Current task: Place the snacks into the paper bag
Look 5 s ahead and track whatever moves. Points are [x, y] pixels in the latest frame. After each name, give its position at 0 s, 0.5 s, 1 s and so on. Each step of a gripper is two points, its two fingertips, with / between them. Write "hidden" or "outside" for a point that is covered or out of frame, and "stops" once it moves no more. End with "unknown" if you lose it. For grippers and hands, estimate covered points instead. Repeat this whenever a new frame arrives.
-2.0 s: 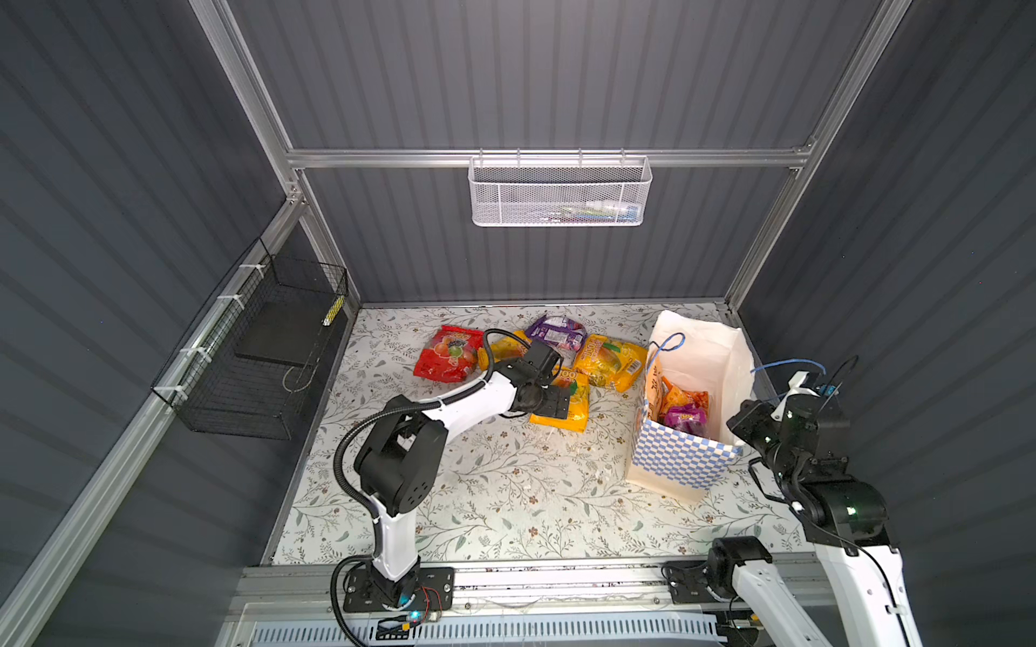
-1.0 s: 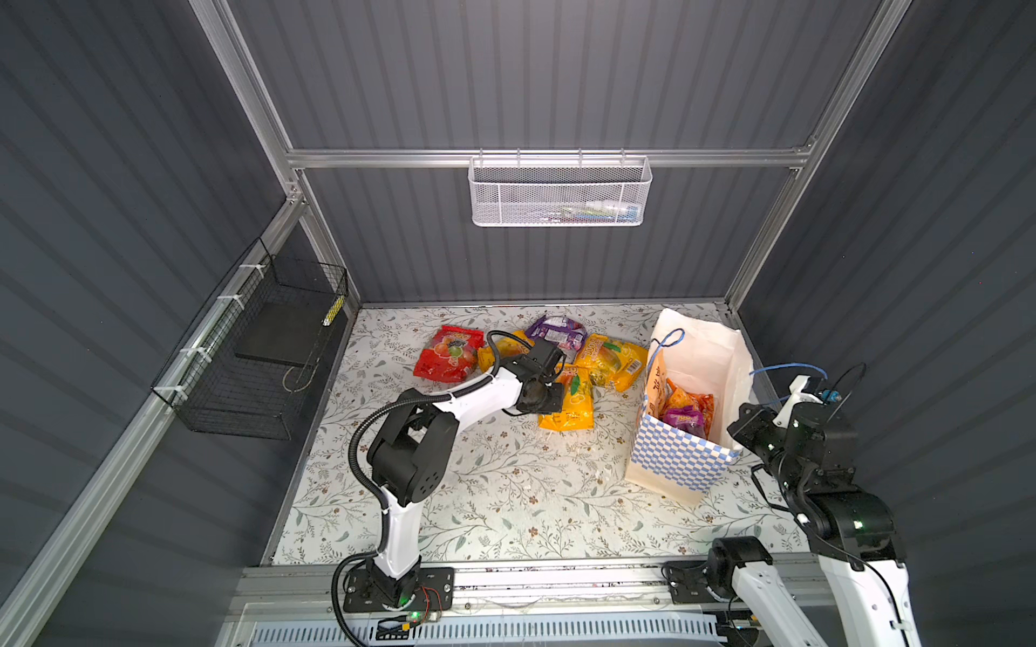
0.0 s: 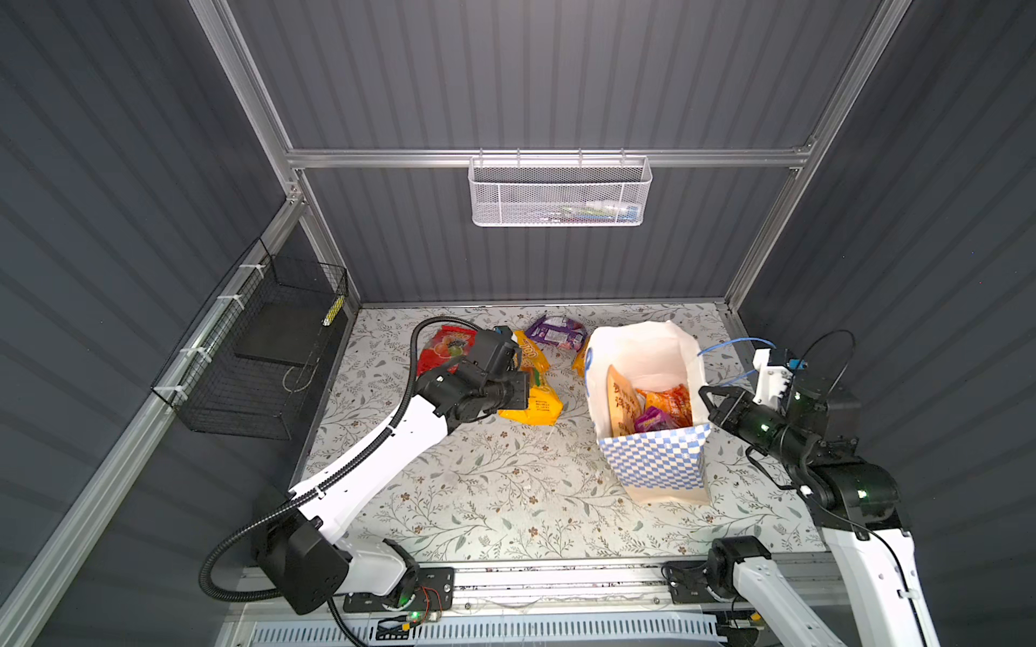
small yellow snack pouch: [533, 400] [549, 360] [565, 320] [598, 351] [635, 400] [640, 405] [633, 402] [622, 399] stops
left gripper: [529, 393]/[529, 385] [545, 360]/[545, 351] [560, 327]/[562, 317] [596, 351]/[599, 342] [638, 390]/[642, 382] [645, 399]/[651, 391] [631, 396]/[644, 385] [629, 380]/[648, 363] [595, 385]/[612, 351] [532, 376]/[534, 347] [509, 373]/[508, 349]

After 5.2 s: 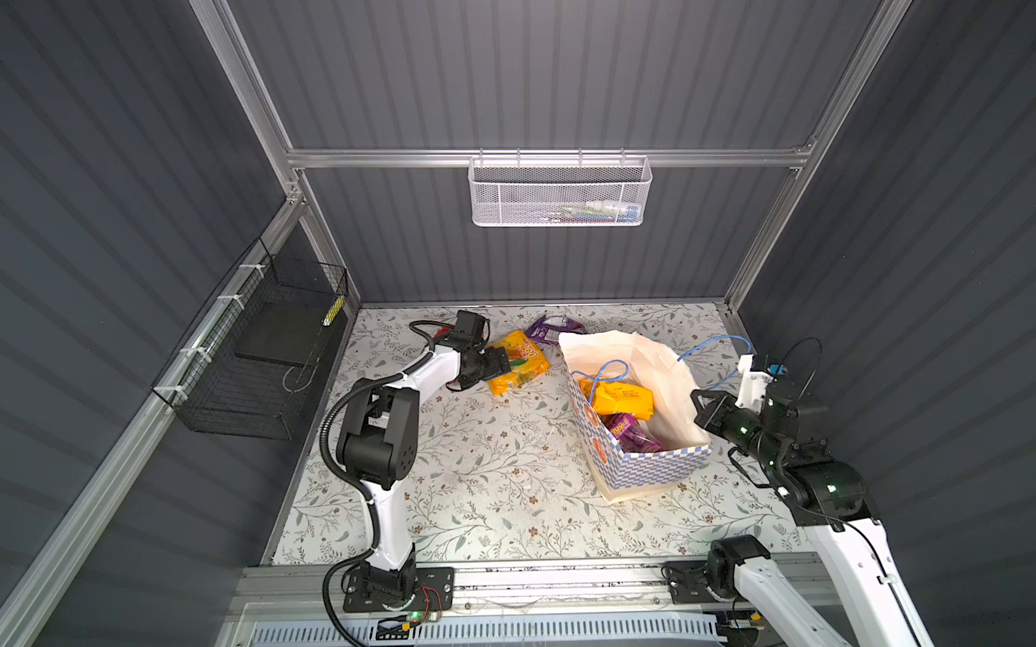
yellow mango snack pouch: [516, 361] [516, 361] [518, 361] [516, 364] [502, 383] [475, 411] [481, 412] [485, 412] [487, 412] [483, 408] [461, 396]
left gripper: [505, 372]/[503, 351] [500, 370]/[497, 353] [497, 364]/[494, 353] [494, 357]/[492, 349] [486, 366]/[484, 356] [476, 369]/[473, 348] [468, 420]/[475, 399] [467, 423]/[479, 404] [470, 420]/[478, 406] [465, 409]/[467, 398] [452, 391]/[448, 383]

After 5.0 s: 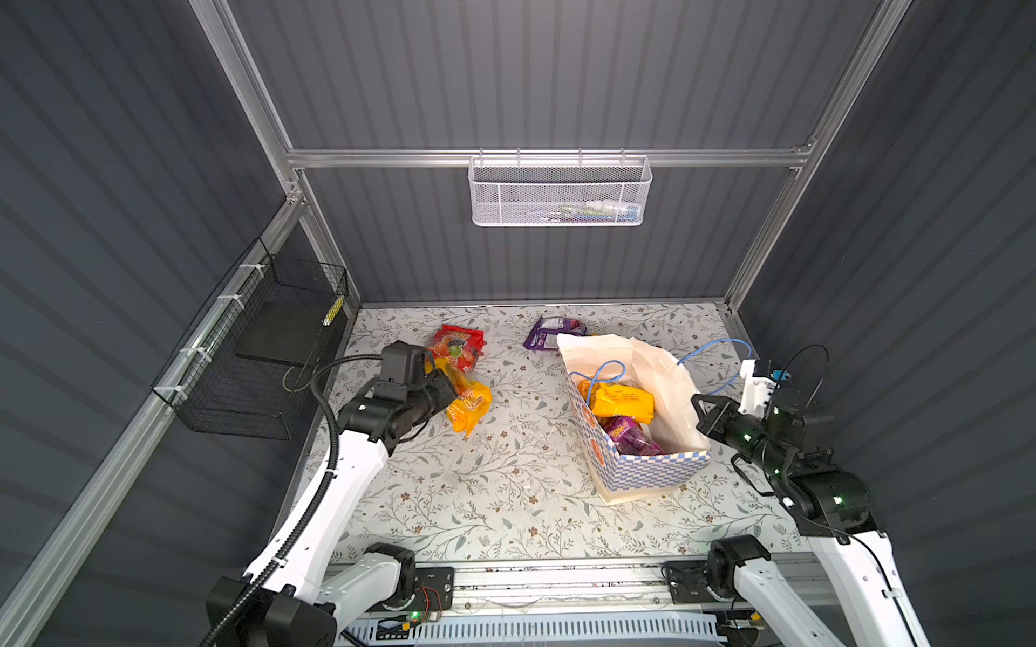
yellow mango snack pouch: [461, 396] [491, 332] [617, 328] [637, 372] [632, 406] [636, 420] stops
left gripper: [452, 391]/[448, 383] [484, 333]/[481, 323] [612, 323]/[612, 315] [642, 367]/[644, 358] [646, 399]/[651, 390] [651, 419]/[660, 407] [655, 425]/[673, 406] [653, 413]/[672, 392] [644, 414]/[663, 393] [639, 408]/[659, 382] [599, 399]/[613, 367]

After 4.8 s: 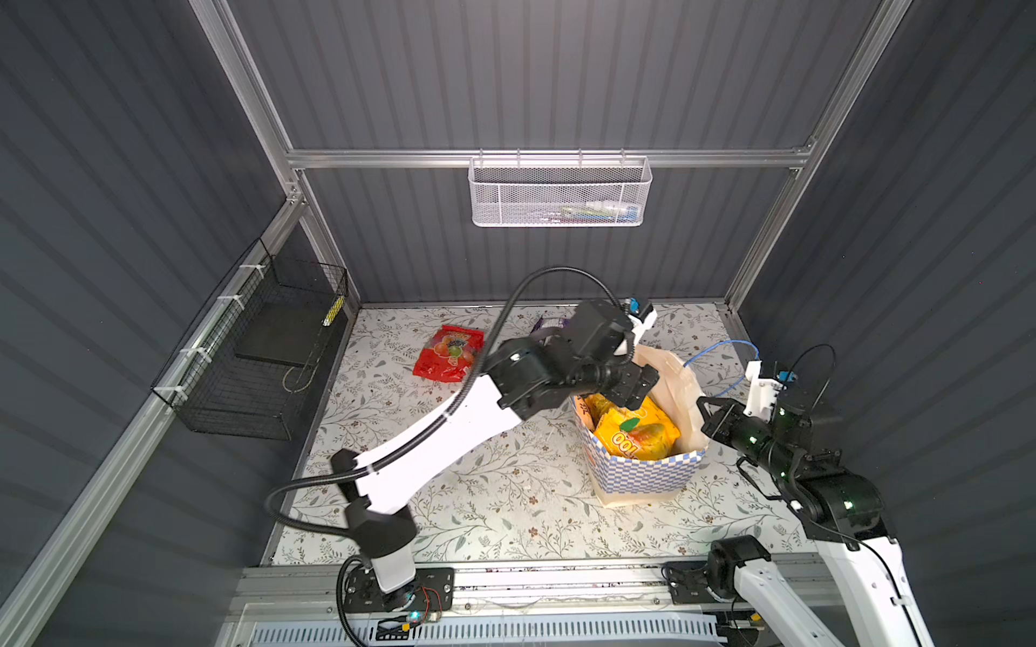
red snack pouch: [448, 353] [448, 353] [451, 353] [453, 353] [455, 353] [461, 346] [460, 345] [463, 356] [483, 344] [505, 317] [570, 300]
left gripper: [636, 404]/[657, 375] [543, 390]/[546, 355] [476, 376]/[480, 351] [453, 371]/[457, 352] [451, 367]/[459, 351] [453, 357]/[456, 348] [448, 362]/[450, 353] [448, 367]/[448, 357] [468, 352]/[467, 343] [491, 329]/[490, 319] [554, 314]/[555, 305]

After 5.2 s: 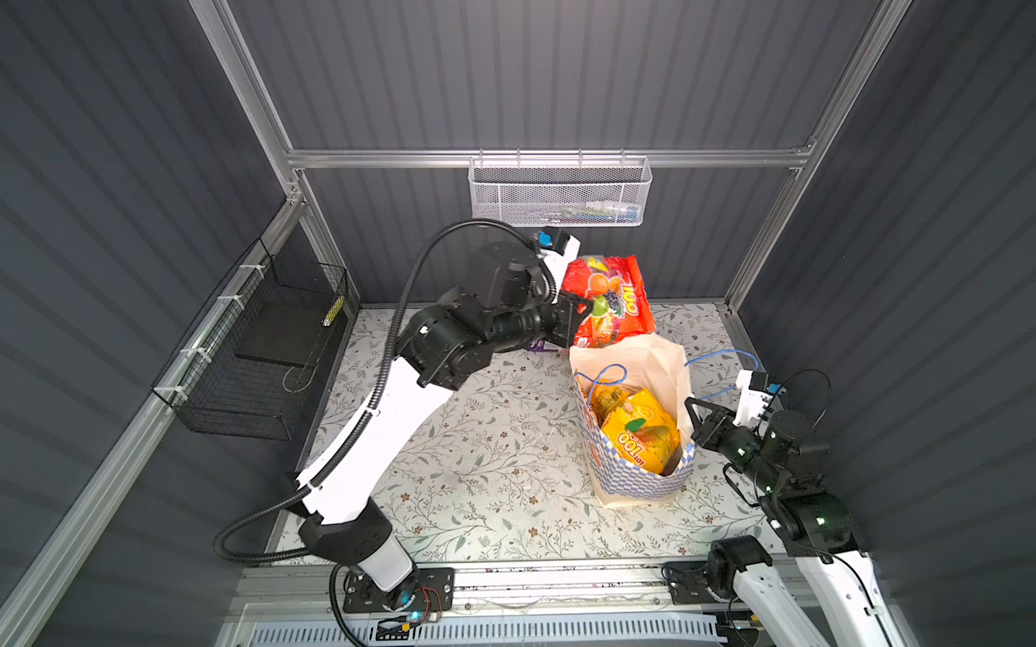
blue checkered paper bag: [633, 416] [633, 416] [633, 416] [633, 416] [633, 416] [633, 416] [633, 416] [633, 416] [632, 416] [626, 416] [576, 409]
yellow mango snack pouch: [639, 430] [639, 435] [640, 436] [641, 439] [641, 439] [641, 435] [642, 435] [645, 437] [644, 437] [624, 422] [570, 409]
red snack pouch: [607, 301] [646, 372] [637, 390] [637, 390] [638, 400] [636, 391] [636, 390] [630, 385] [619, 378] [632, 382] [580, 377]
left gripper: [589, 314]/[591, 304] [646, 382]/[652, 374] [643, 399]/[650, 391] [650, 415]/[661, 406] [643, 415]/[659, 402] [620, 388]/[636, 377] [629, 404]/[651, 385] [639, 438]/[662, 417] [626, 426]/[642, 415] [591, 396]/[599, 390] [529, 391]/[535, 386]
right gripper: [685, 404]/[686, 398] [685, 404]/[686, 398] [685, 404]/[686, 398] [685, 404]/[686, 398] [684, 404]/[686, 398] [683, 404]/[685, 398] [683, 404]/[685, 398] [683, 404]/[685, 398] [681, 405]/[683, 398] [672, 406]/[674, 399] [622, 388]/[624, 382]

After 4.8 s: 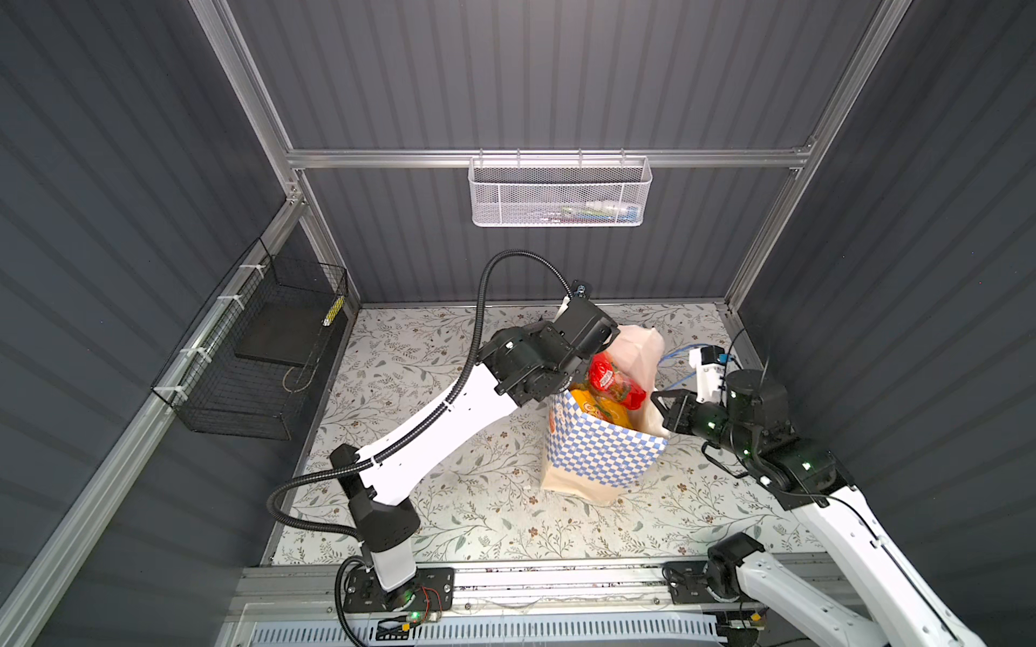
blue checkered paper bag: [605, 414] [542, 403] [537, 411] stops
yellow mango snack pouch: [602, 412] [533, 404] [531, 417] stops
red snack pouch: [615, 382] [539, 372] [529, 375] stops
left gripper: [565, 390]/[571, 385] [487, 393]/[494, 388] [484, 406]/[489, 400] [481, 409]/[484, 401] stops
right gripper: [652, 400]/[654, 393] [588, 375]/[589, 369] [596, 398]/[580, 367] [645, 377]/[638, 348] [653, 371]/[654, 350] [649, 373]/[639, 348] [643, 370]/[631, 345] [637, 366]/[628, 349] [632, 360]/[628, 352] [633, 359]/[631, 353] [645, 353]/[642, 346]

